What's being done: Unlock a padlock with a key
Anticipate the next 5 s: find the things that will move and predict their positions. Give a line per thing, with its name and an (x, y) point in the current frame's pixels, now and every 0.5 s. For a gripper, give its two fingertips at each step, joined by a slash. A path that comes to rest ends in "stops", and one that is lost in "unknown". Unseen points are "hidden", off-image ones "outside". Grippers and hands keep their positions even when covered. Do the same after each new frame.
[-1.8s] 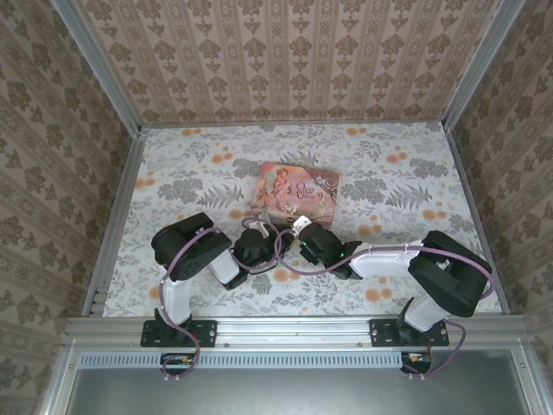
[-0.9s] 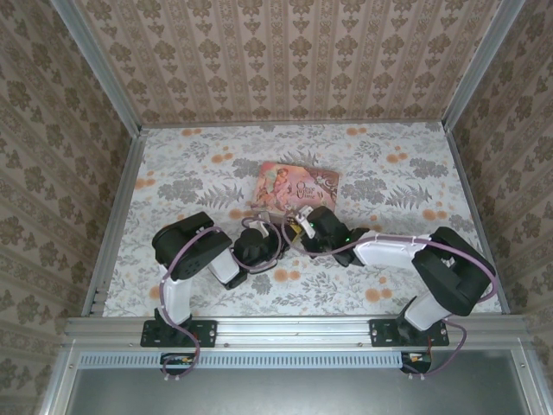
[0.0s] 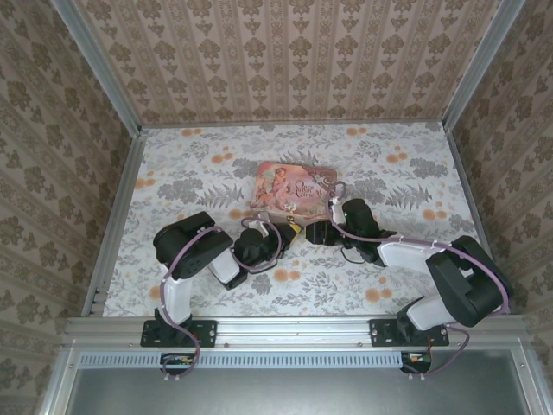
small blue padlock: (290, 224) (292, 224) (293, 223) (294, 222) (295, 222) (295, 222) (295, 222) (295, 222) (300, 223) (306, 224) (308, 225)
robot's left gripper: (300, 227)/(300, 227) (298, 235)/(300, 229) (292, 237)/(296, 228) (280, 227)/(288, 217) (240, 192)/(258, 183) (226, 194)/(249, 185) (225, 195)/(248, 186) (224, 194)/(247, 185) (229, 192)/(253, 186) (249, 192)/(275, 193) (250, 193)/(277, 197)
robot's right gripper: (303, 228)/(315, 226) (303, 222)/(314, 223) (304, 215)/(315, 217) (308, 210)/(318, 212) (301, 224)/(311, 224) (296, 228)/(305, 226) (290, 222)/(298, 221) (292, 222)/(295, 221) (299, 220)/(300, 220) (304, 223)/(305, 223) (306, 224)/(307, 224)

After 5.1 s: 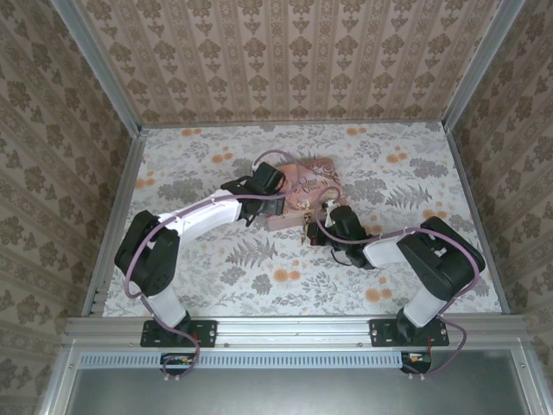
pink storybook box: (302, 193) (305, 193) (307, 190) (311, 186) (315, 183) (317, 181) (320, 180) (327, 184) (331, 187) stops
small blue padlock: (308, 225) (311, 225) (313, 221) (323, 215) (331, 209) (335, 205) (339, 202) (344, 208) (348, 212) stops
small silver keys: (303, 239) (304, 239) (305, 235) (316, 225) (324, 218) (326, 215) (331, 213) (336, 217) (339, 220) stops
robot's left gripper: (251, 193)/(278, 196) (255, 193)/(281, 197) (259, 194)/(285, 197) (267, 193)/(291, 196) (277, 192)/(299, 194) (280, 191)/(301, 193) (283, 190)/(304, 192) (273, 193)/(297, 197) (266, 202)/(290, 209) (270, 197)/(295, 203) (293, 184)/(317, 194)
robot's right gripper: (307, 225)/(307, 225) (310, 224)/(310, 224) (311, 221)/(311, 221) (320, 215)/(321, 215) (330, 209)/(330, 209) (332, 205)/(333, 205) (338, 200)/(338, 200) (341, 209)/(342, 209) (345, 213)/(348, 215) stops

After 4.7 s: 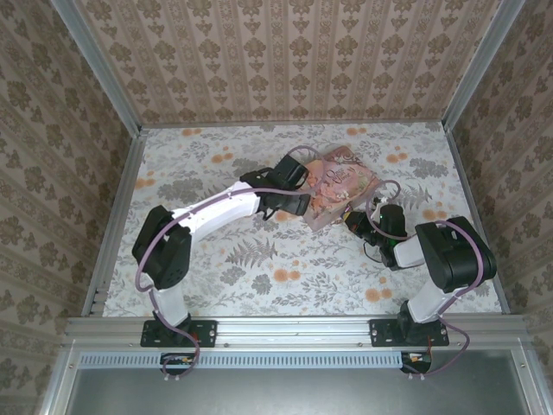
pink storybook box: (334, 188) (335, 187) (337, 186) (340, 183) (344, 180) (344, 178) (343, 177) (333, 183) stops
small blue padlock: (348, 214) (351, 212) (353, 210) (359, 207) (368, 202) (381, 192) (371, 207) (325, 239) (309, 250) (314, 252) (314, 252)
small silver keys: (340, 221) (342, 220) (344, 219) (349, 216) (358, 211) (374, 200) (365, 213) (320, 247) (305, 262) (311, 264) (311, 264)
robot's left gripper: (279, 190)/(304, 198) (301, 188)/(324, 200) (306, 187)/(326, 199) (313, 186)/(332, 197) (319, 184)/(337, 194) (324, 182)/(341, 192) (320, 181)/(340, 191) (294, 184)/(318, 195) (261, 180)/(291, 187) (238, 190)/(269, 191) (186, 190)/(220, 185)
robot's right gripper: (346, 213)/(347, 214) (348, 216)/(348, 216) (350, 213)/(350, 214) (356, 209)/(356, 209) (363, 201)/(364, 202) (383, 184)/(384, 185) (373, 204)/(373, 204) (323, 238)/(324, 238) (307, 250)/(307, 251) (320, 237)/(337, 244) (351, 188)/(377, 196)

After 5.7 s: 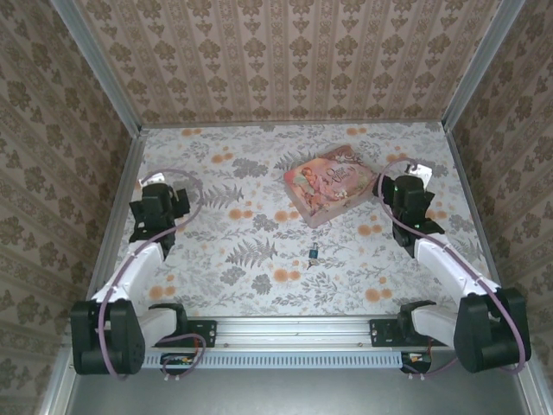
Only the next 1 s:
robot's left gripper: (142, 199)/(174, 189) (159, 198)/(189, 193) (162, 195)/(192, 191)
robot's right gripper: (387, 174)/(418, 185) (388, 187)/(420, 194) (376, 189)/(406, 191)

